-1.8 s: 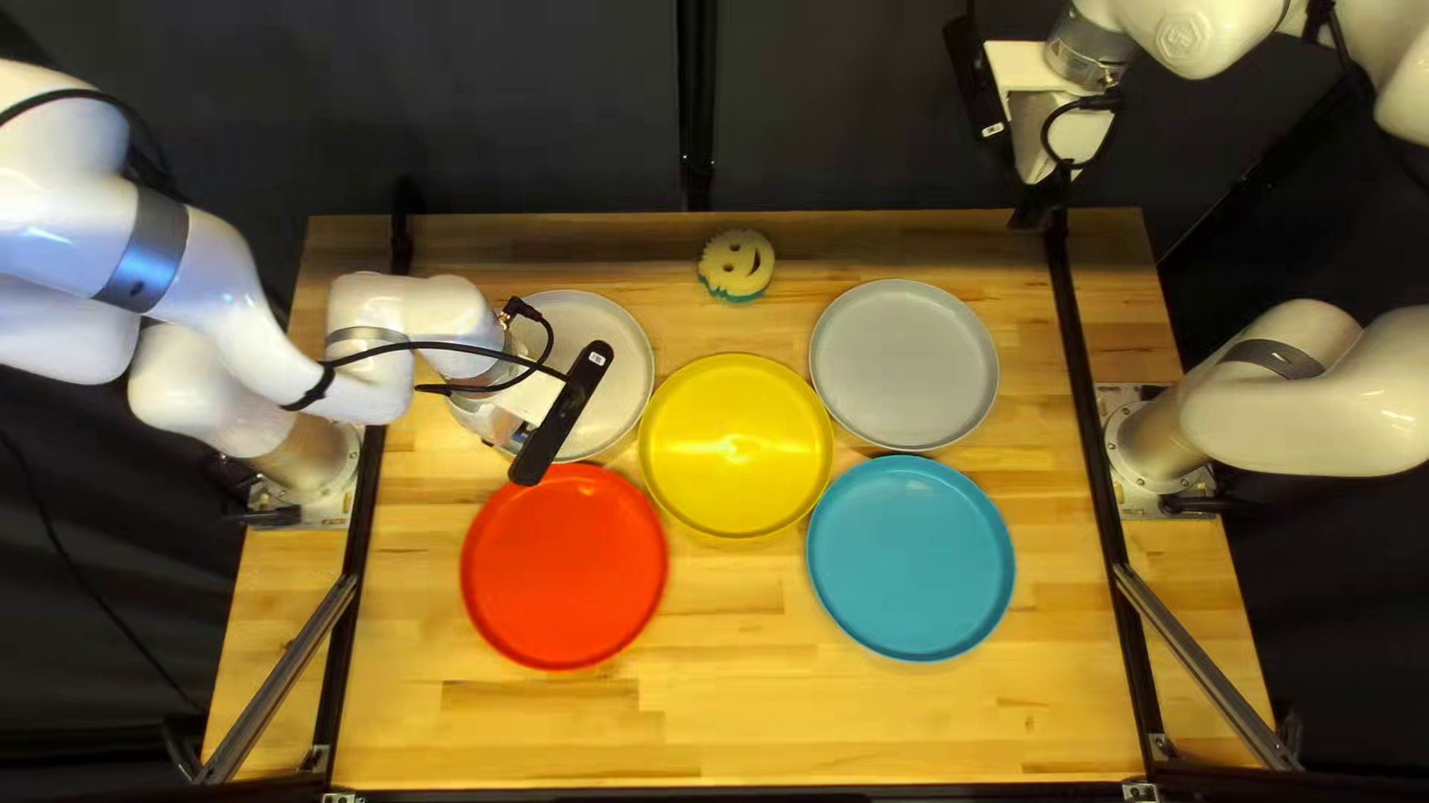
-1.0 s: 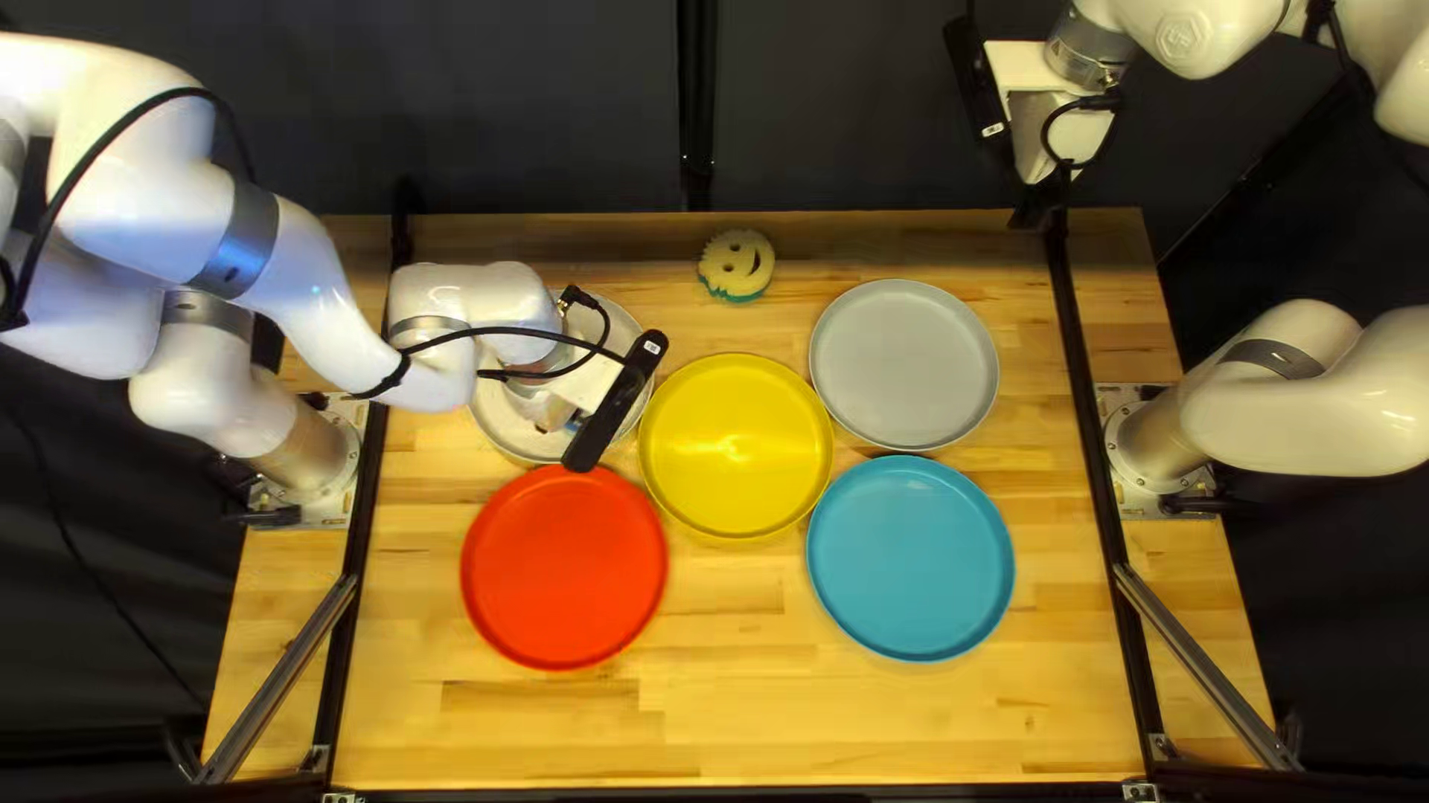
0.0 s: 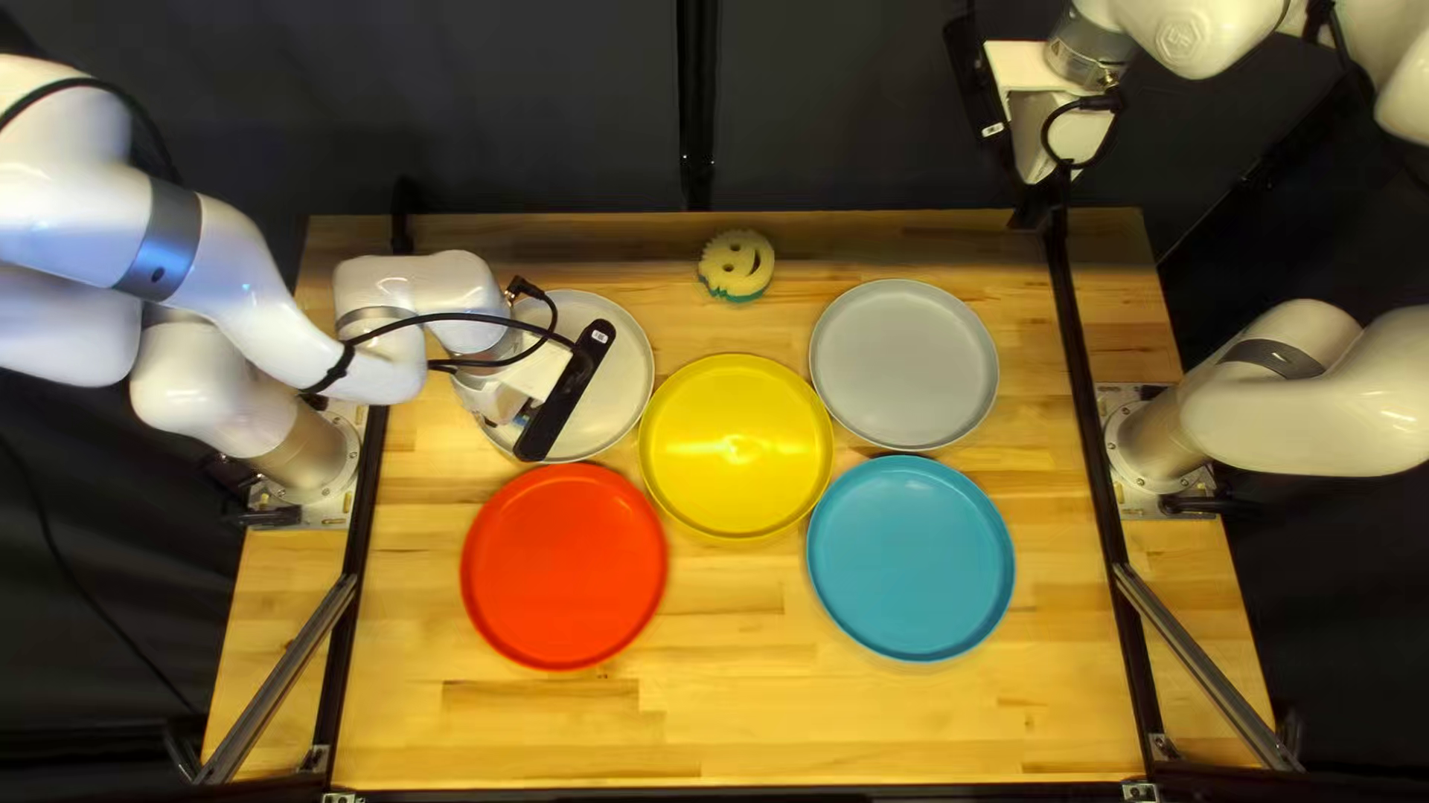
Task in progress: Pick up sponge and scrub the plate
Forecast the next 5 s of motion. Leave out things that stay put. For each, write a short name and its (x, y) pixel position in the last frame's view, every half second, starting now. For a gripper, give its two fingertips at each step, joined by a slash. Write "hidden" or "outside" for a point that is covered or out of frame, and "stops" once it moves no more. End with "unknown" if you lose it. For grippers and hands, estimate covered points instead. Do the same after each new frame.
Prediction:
yellow smiley sponge: hidden hidden (556, 384) (539, 378) (562, 372) (568, 369) (560, 359) (558, 347) (547, 345) (541, 346) (556, 357)
robot's left gripper: (523, 407)/(523, 407) (573, 407)/(573, 407) (556, 400)/(556, 400) (508, 392)/(508, 392) (551, 392)/(551, 392) (570, 385)/(570, 385) (529, 372)/(529, 372) (562, 360)/(562, 360) (555, 356)/(555, 356) (529, 359)/(529, 359) (577, 372)/(577, 372)

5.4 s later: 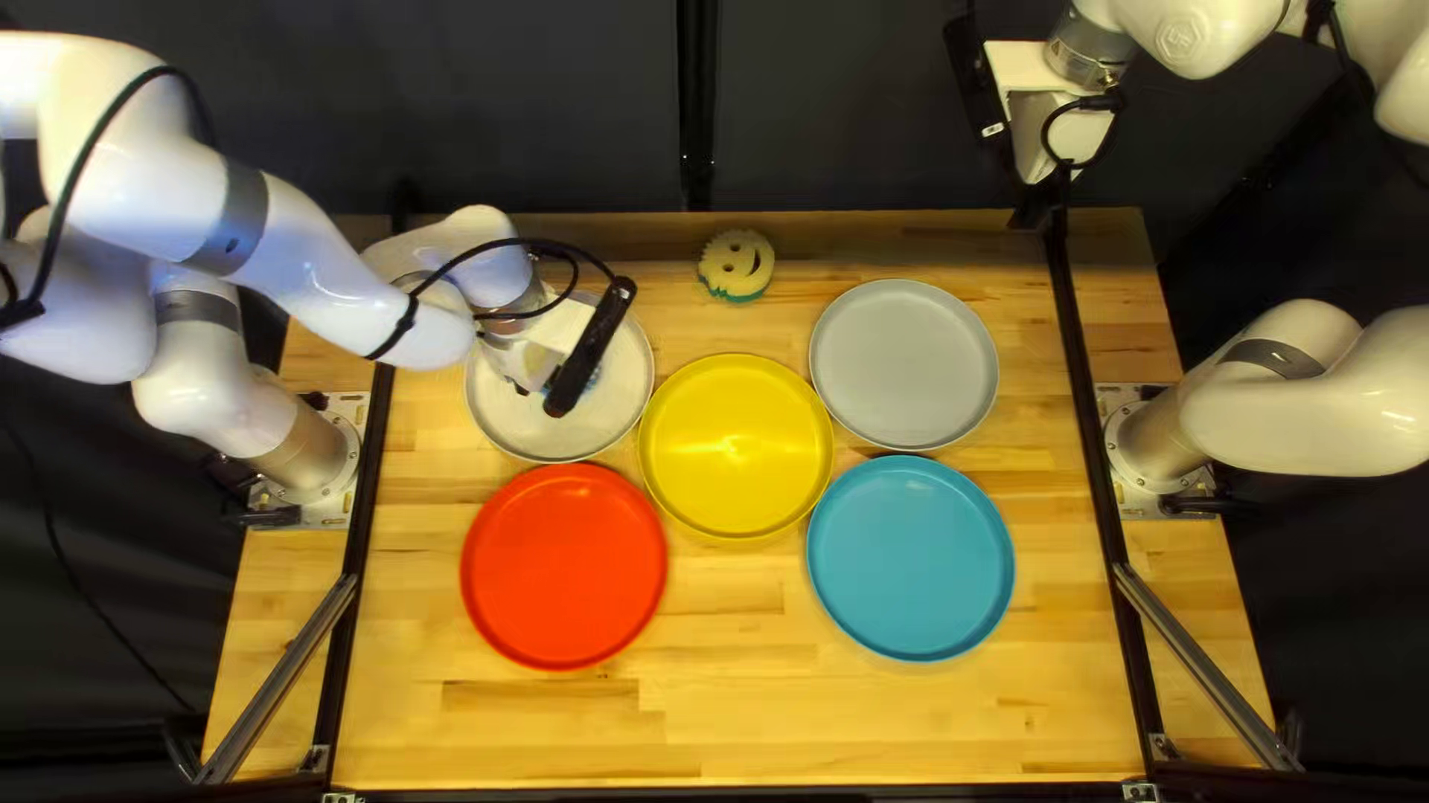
yellow smiley sponge: (567, 366) (559, 367) (574, 368) (567, 380) (554, 394) hidden (534, 395) (549, 396) hidden (578, 384) hidden
robot's left gripper: (555, 382)/(555, 382) (511, 385)/(511, 385) (562, 384)/(562, 384) (563, 397)/(563, 397) (531, 412)/(531, 412) (565, 423)/(565, 423) (536, 417)/(536, 417) (525, 415)/(525, 415) (592, 425)/(592, 425) (563, 409)/(563, 409) (609, 412)/(609, 412)

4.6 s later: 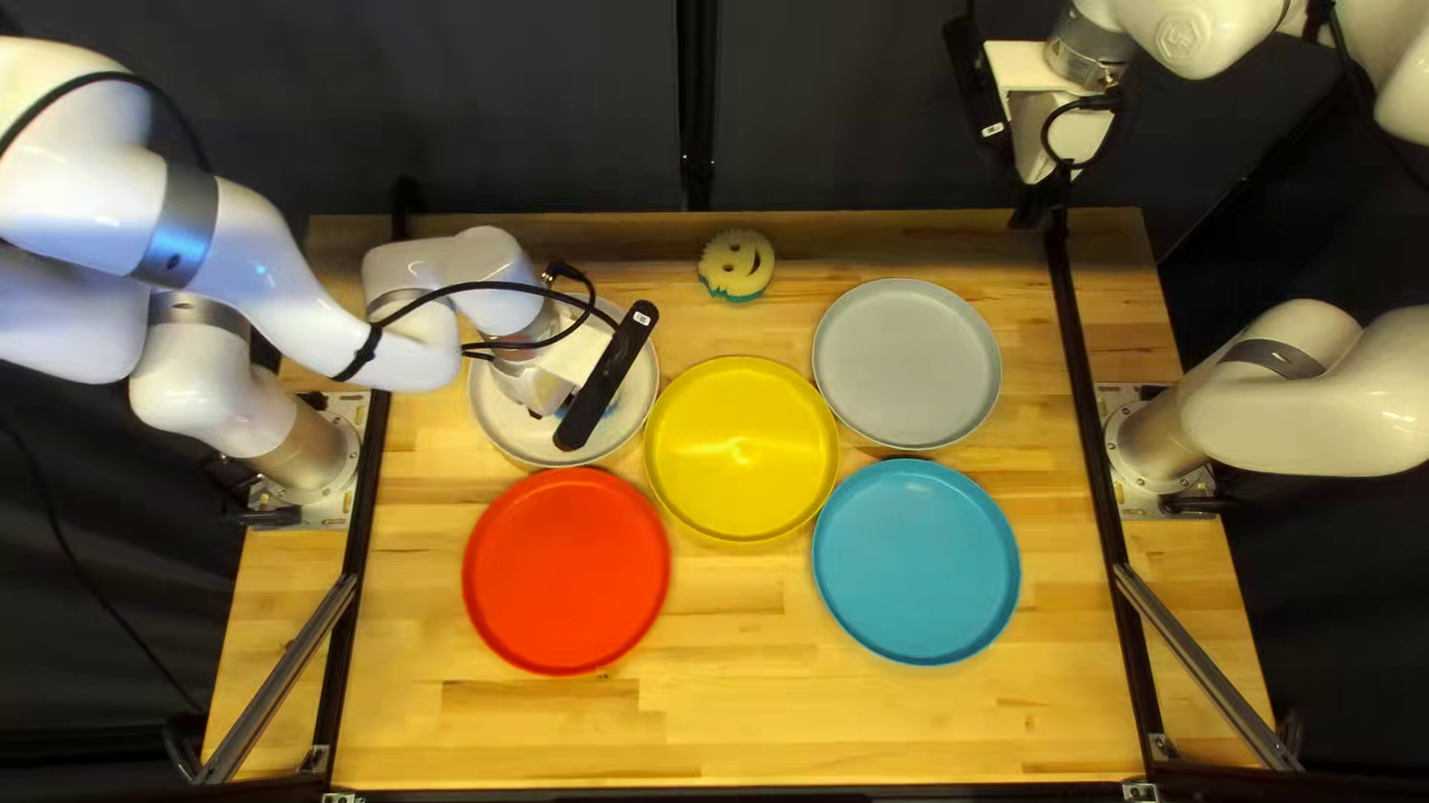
robot's left gripper: (570, 401)/(570, 401) (626, 427)/(626, 427) (670, 466)/(670, 466) (676, 470)/(676, 470) (701, 491)/(701, 491) (697, 447)/(697, 447) (689, 490)/(689, 490) (702, 461)/(702, 461) (711, 478)/(711, 478) (715, 496)/(715, 496) (744, 454)/(744, 454)

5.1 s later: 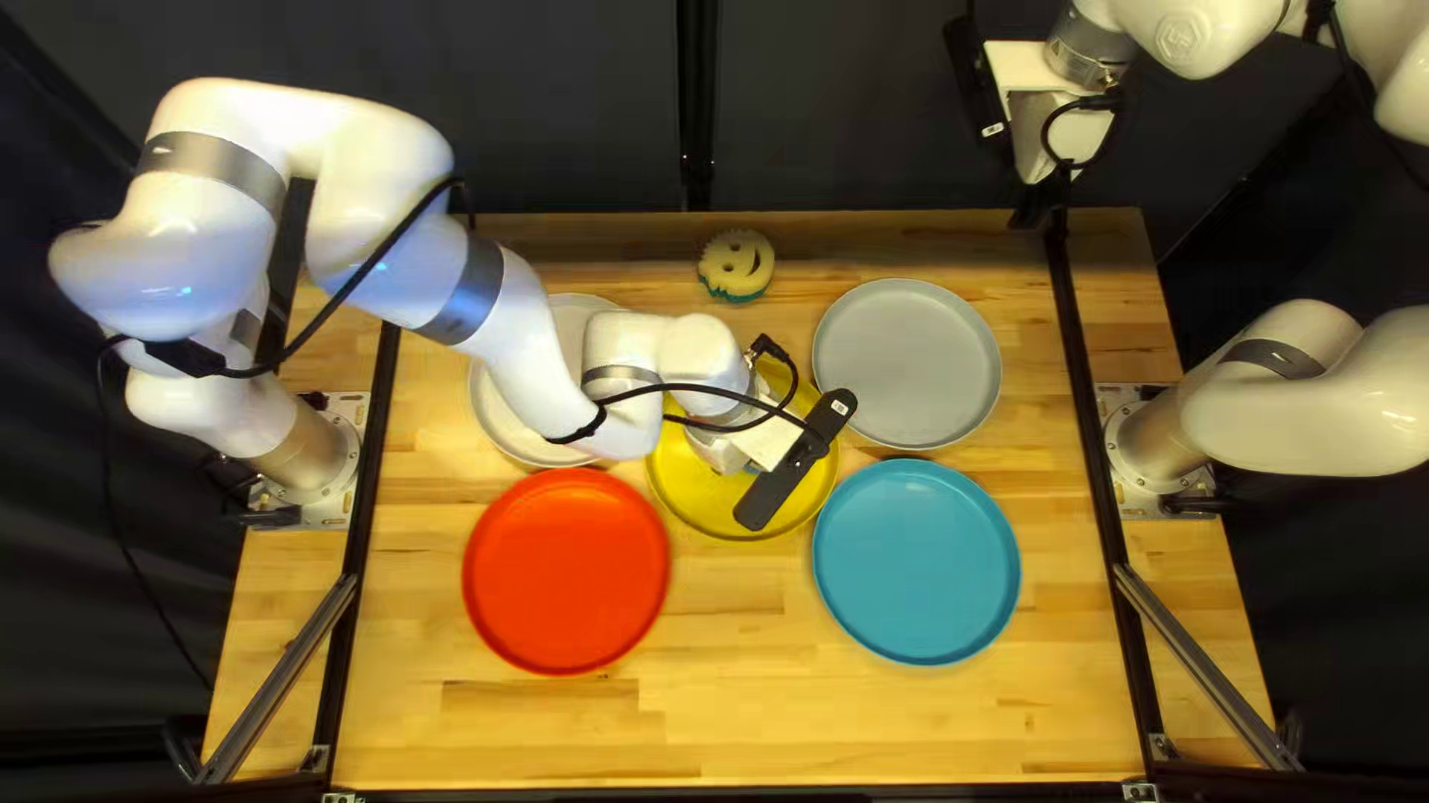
robot's left gripper: (748, 453)/(748, 453) (729, 489)/(729, 489) (727, 501)/(727, 501) (768, 487)/(768, 487) (711, 497)/(711, 497) (731, 497)/(731, 497) (746, 487)/(746, 487) (685, 479)/(685, 479) (725, 472)/(725, 472) (749, 459)/(749, 459) (695, 447)/(695, 447)

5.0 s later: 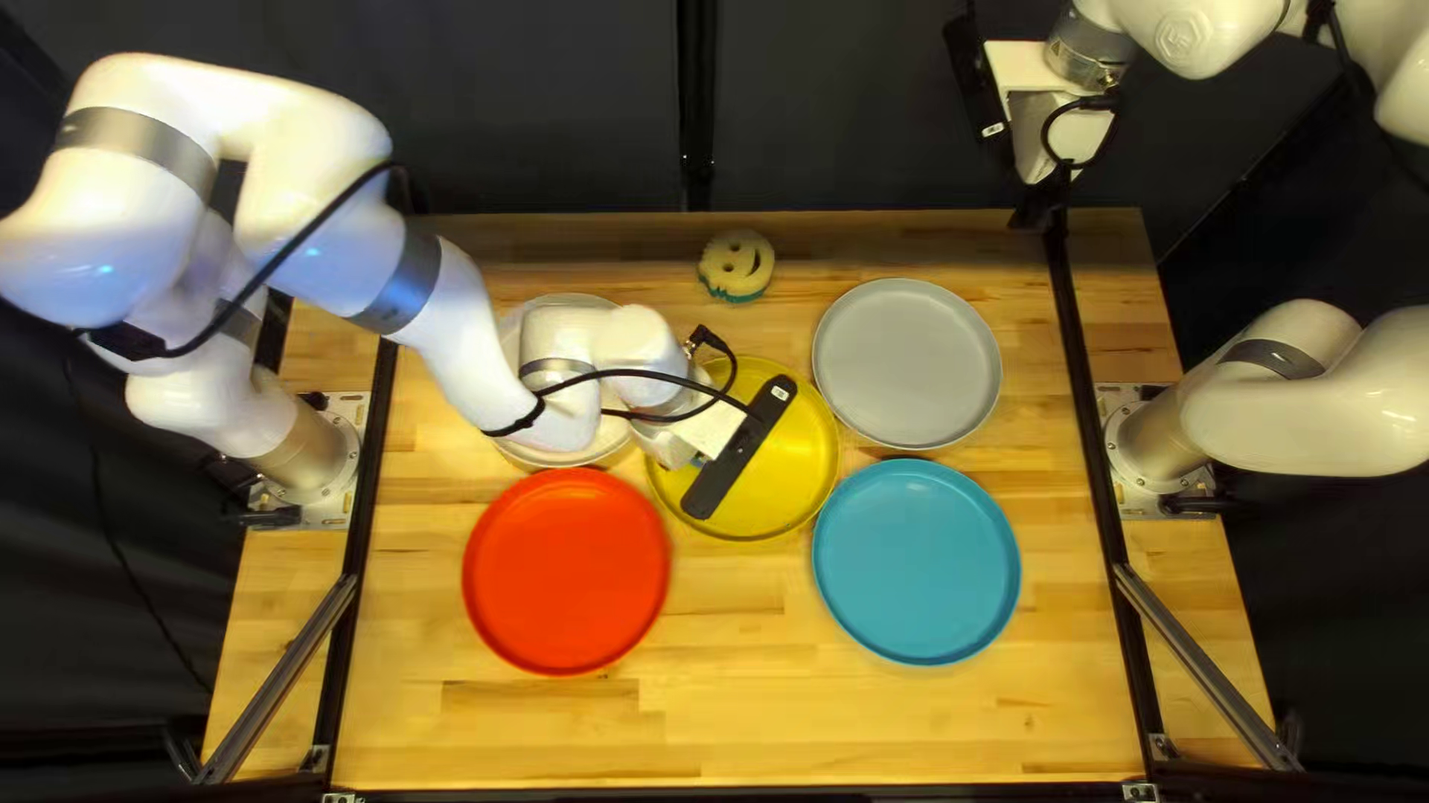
robot's left gripper: (699, 449)/(699, 449) (724, 441)/(724, 441) (741, 435)/(741, 435) (679, 426)/(679, 426) (682, 474)/(682, 474) (682, 461)/(682, 461) (688, 455)/(688, 455) (697, 495)/(697, 495) (710, 435)/(710, 435) (723, 456)/(723, 456) (713, 492)/(713, 492)

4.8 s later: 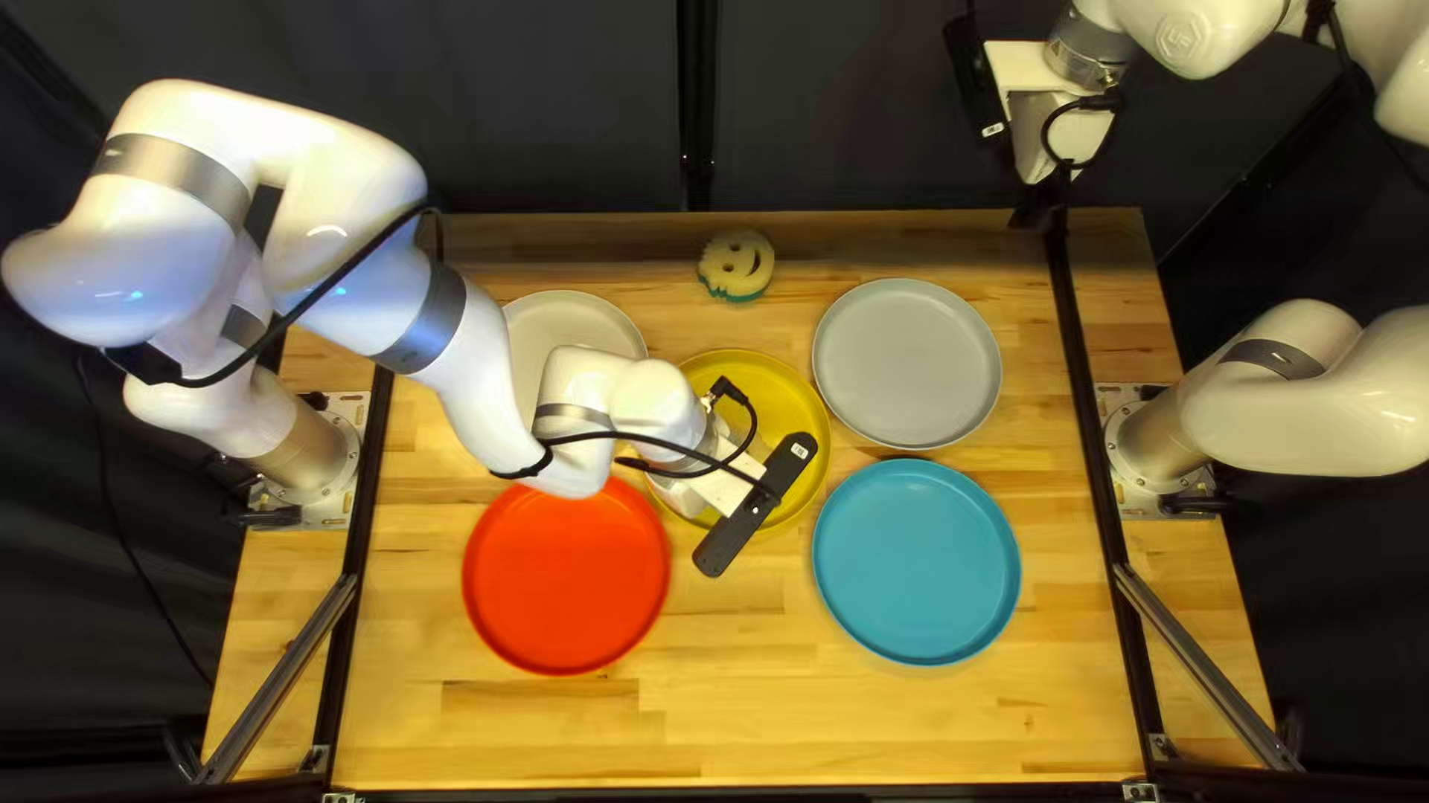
robot's left gripper: (714, 490)/(714, 490) (732, 468)/(732, 468) (747, 468)/(747, 468) (728, 548)/(728, 548) (725, 632)/(721, 636) (727, 565)/(676, 628) (634, 373)/(592, 439) (522, 222)/(491, 288) (452, 195)/(427, 265) stops

